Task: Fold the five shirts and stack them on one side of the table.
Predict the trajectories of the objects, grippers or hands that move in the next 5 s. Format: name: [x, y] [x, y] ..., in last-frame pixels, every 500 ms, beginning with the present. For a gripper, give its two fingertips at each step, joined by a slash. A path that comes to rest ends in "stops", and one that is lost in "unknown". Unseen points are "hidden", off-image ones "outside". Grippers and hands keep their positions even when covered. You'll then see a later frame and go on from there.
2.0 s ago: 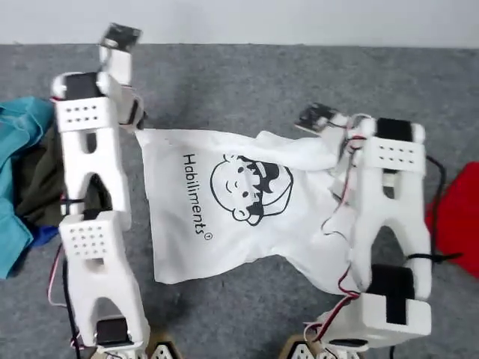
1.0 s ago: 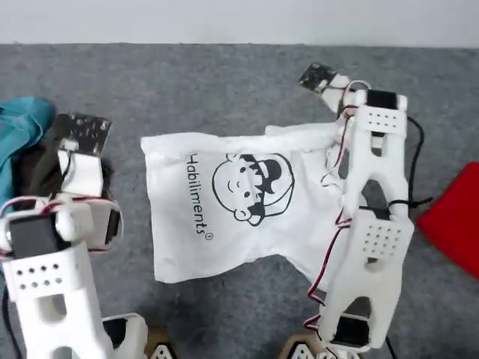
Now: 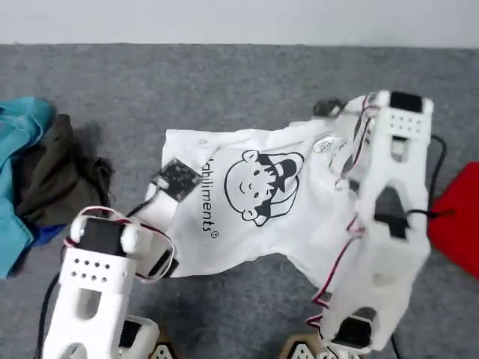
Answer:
left gripper: [146, 263]/[168, 277] [151, 265]/[168, 277] [157, 269]/[166, 275] [159, 269]/[166, 274] [159, 269]/[166, 274] [155, 263]/[165, 269] [150, 256]/[164, 264] [146, 246]/[161, 251] [134, 230]/[154, 234] [123, 196]/[144, 198] [158, 177]/[176, 180]
right gripper: [366, 159]/[357, 177] [374, 232]/[368, 256] [375, 252]/[367, 274] [375, 258]/[364, 283] [368, 265]/[358, 281] [388, 267]/[378, 284] [408, 270]/[397, 287] [412, 270]/[400, 287] [399, 253]/[388, 269] [371, 227]/[360, 247] [364, 193]/[351, 212]

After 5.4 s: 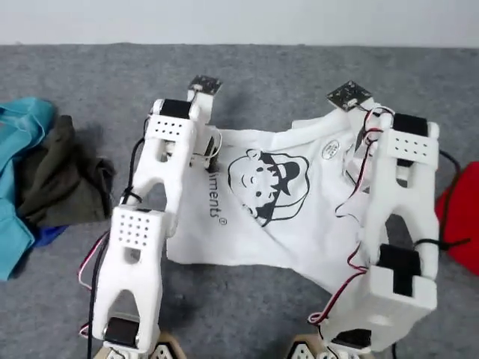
left gripper: [195, 165]/[209, 171] [191, 155]/[203, 159] [188, 144]/[198, 147] [181, 140]/[192, 142] [174, 137]/[186, 138] [167, 134]/[179, 135] [157, 159]/[177, 161] [151, 174]/[174, 177] [147, 180]/[169, 182] [144, 188]/[167, 190] [144, 188]/[167, 190]
right gripper: [363, 165]/[350, 182] [360, 165]/[346, 182] [356, 166]/[343, 182] [358, 158]/[345, 173] [360, 147]/[349, 162] [363, 137]/[353, 150] [359, 134]/[348, 147] [359, 131]/[350, 141] [363, 128]/[358, 135] [365, 134]/[361, 140] [366, 145]/[362, 151]

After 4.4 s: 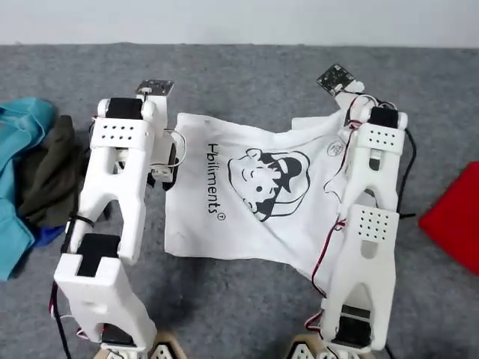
white printed T-shirt: [278, 192] [277, 196] [275, 201] [274, 204] [274, 202] [275, 198] [275, 197] [274, 212] stops
left gripper: [144, 188]/[167, 190] [144, 188]/[167, 190] [144, 188]/[167, 190] [144, 188]/[167, 190] [144, 188]/[167, 190] [144, 188]/[167, 190] [144, 188]/[167, 190] [144, 190]/[167, 192] [144, 200]/[166, 203] [165, 184]/[184, 187] [192, 163]/[206, 165]
right gripper: [365, 132]/[361, 138] [366, 142]/[362, 148] [361, 178]/[358, 184] [349, 195]/[345, 201] [344, 175]/[341, 181] [346, 156]/[342, 162] [350, 158]/[347, 164] [339, 239]/[337, 246] [345, 246]/[342, 252] [348, 246]/[345, 252] [350, 244]/[347, 251]

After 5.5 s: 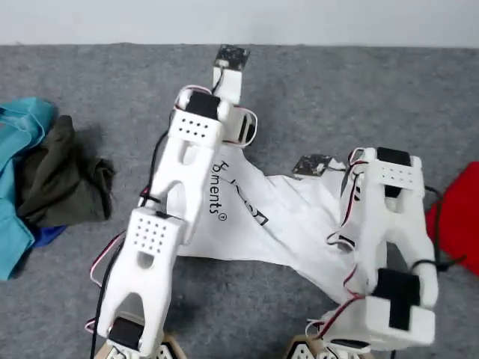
white printed T-shirt: [274, 213] [274, 214] [274, 212] [278, 216] [286, 230] [288, 235] [288, 238] [287, 238] [285, 240] [285, 239] [288, 235]
left gripper: [219, 141]/[228, 144] [217, 152]/[224, 155] [217, 140]/[224, 142] [205, 154]/[211, 156] [194, 195]/[201, 198] [180, 213]/[197, 218] [165, 225]/[195, 233] [162, 206]/[198, 215] stops
right gripper: [352, 242]/[349, 249] [353, 240]/[350, 247] [353, 245]/[350, 252] [368, 261]/[364, 268] [386, 268]/[382, 275] [391, 266]/[386, 276] [393, 261]/[386, 277] [376, 207]/[370, 226] [364, 185]/[358, 200] [364, 180]/[359, 190] [368, 173]/[364, 179]

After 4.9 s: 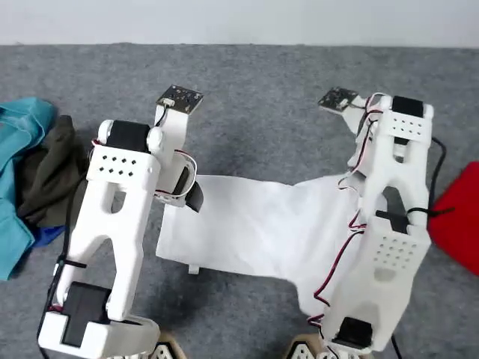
white printed T-shirt: [286, 237] [296, 227] [296, 227] [296, 227] [296, 227] [296, 227] [296, 227] [296, 227] [291, 227] [271, 224] [253, 219]
left gripper: [162, 204]/[198, 212] [162, 203]/[199, 211] [164, 184]/[199, 189] [166, 165]/[198, 168] [172, 170]/[192, 172] [177, 179]/[186, 180] [170, 174]/[182, 174] [148, 165]/[176, 165] [158, 193]/[185, 196] [153, 188]/[163, 190] [133, 172]/[151, 171]
right gripper: [364, 174]/[361, 180] [381, 169]/[377, 176] [385, 175]/[380, 187] [389, 182]/[383, 199] [390, 183]/[383, 201] [390, 183]/[383, 201] [389, 183]/[382, 201] [382, 184]/[375, 202] [379, 187]/[372, 206] [377, 188]/[371, 207] [364, 206]/[358, 225]

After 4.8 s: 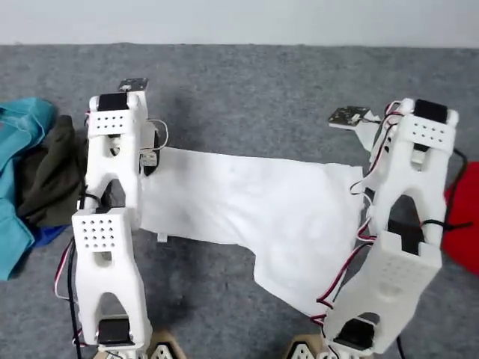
white printed T-shirt: [253, 219] [253, 219] [253, 219] [253, 219] [253, 219] [257, 230] [257, 233] stops
left gripper: [137, 175]/[147, 176] [128, 168]/[155, 164] [123, 166]/[161, 159] [124, 170]/[163, 164] [120, 162]/[160, 155] [118, 157]/[157, 149] [118, 159]/[158, 151] [119, 161]/[158, 155] [119, 162]/[157, 157] [122, 170]/[162, 167] [123, 175]/[162, 171]
right gripper: [375, 191]/[369, 209] [347, 229]/[342, 250] [323, 267]/[323, 289] [303, 300]/[314, 320] [298, 296]/[305, 308] [300, 299]/[304, 308] [302, 284]/[305, 292] [308, 260]/[310, 271] [337, 220]/[334, 240] [361, 187]/[355, 201] [364, 190]/[358, 204]

